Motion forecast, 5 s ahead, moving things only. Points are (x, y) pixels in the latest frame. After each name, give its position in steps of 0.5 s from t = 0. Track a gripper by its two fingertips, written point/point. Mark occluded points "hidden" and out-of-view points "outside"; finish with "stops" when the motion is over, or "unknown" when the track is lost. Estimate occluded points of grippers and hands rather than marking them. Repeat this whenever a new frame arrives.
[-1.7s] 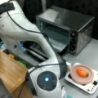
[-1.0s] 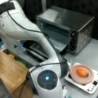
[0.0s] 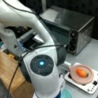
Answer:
teal bowl: (63, 96) (62, 93) (65, 85) (70, 74) (70, 64) (70, 55) (66, 49) (59, 46) (55, 43) (53, 40) (51, 37)
gripper: outside outside (54, 96)/(54, 95) (60, 83)/(61, 82) (66, 74)/(66, 73) (66, 59)/(66, 59) (57, 54)/(57, 54) (51, 52)/(51, 51) (45, 47)/(45, 46) (41, 43)/(41, 42) (42, 41)/(42, 41)

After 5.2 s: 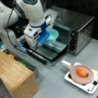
teal bowl: (50, 36) (52, 35) (54, 35) (53, 35) (52, 36) (50, 38) (49, 38) stops
gripper: (43, 40)/(43, 40) (47, 38)/(47, 38) (48, 38)/(48, 38) (48, 38)/(48, 38) (46, 40)/(46, 39) (44, 41)/(45, 40) (43, 42)/(46, 39) (41, 44)/(48, 37) (40, 44)/(48, 37) (40, 49)/(49, 42) (48, 59)/(58, 51)

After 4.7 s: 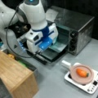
gripper: (42, 52)/(51, 45) (53, 63)/(62, 54) (63, 63)/(72, 54) (73, 67)/(81, 57) (82, 74)/(89, 63) (84, 76)/(92, 66) (84, 75)/(92, 65) (81, 77)/(90, 67) (80, 77)/(88, 67) (79, 77)/(87, 68) (79, 77)/(87, 68)

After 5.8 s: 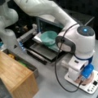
orange toy carrot: (82, 73) (82, 73) (82, 73) (82, 73) (83, 69) (83, 65) (82, 62) (82, 60) (81, 59) (82, 60) (82, 62)
gripper: (78, 78)/(86, 69) (77, 78)/(85, 69) (79, 75)/(83, 71) (80, 75)/(83, 71) (79, 71)/(83, 67) (78, 67)/(82, 64) (78, 65)/(82, 61) (77, 60)/(81, 56) (76, 61)/(80, 57) (77, 61)/(83, 59) (78, 60)/(85, 60)

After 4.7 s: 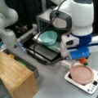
orange toy carrot: (83, 61) (82, 62) (81, 63) (81, 63) (79, 62) (74, 61) (68, 57) (60, 51) (58, 45) (56, 39) (53, 34)
gripper: (78, 60)/(85, 59) (79, 60)/(86, 62) (79, 61)/(85, 64) (79, 61)/(85, 64) (77, 60)/(83, 63) (73, 58)/(78, 61) (67, 55)/(72, 58) (59, 48)/(64, 52) (56, 43)/(61, 46) (55, 36)/(59, 39) (52, 32)/(56, 35)

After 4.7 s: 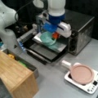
orange toy carrot: (55, 36) (52, 34) (50, 34) (49, 35) (47, 36) (46, 35) (47, 38) stops
gripper: (54, 34)/(58, 37) (51, 32)/(55, 35) (49, 32)/(53, 35) (49, 32)/(53, 35) (47, 34)/(50, 37) (46, 34)/(49, 36) (44, 32)/(50, 36) (43, 32)/(51, 37) (44, 32)/(52, 37) (43, 32)/(52, 36) (40, 38)/(50, 40)

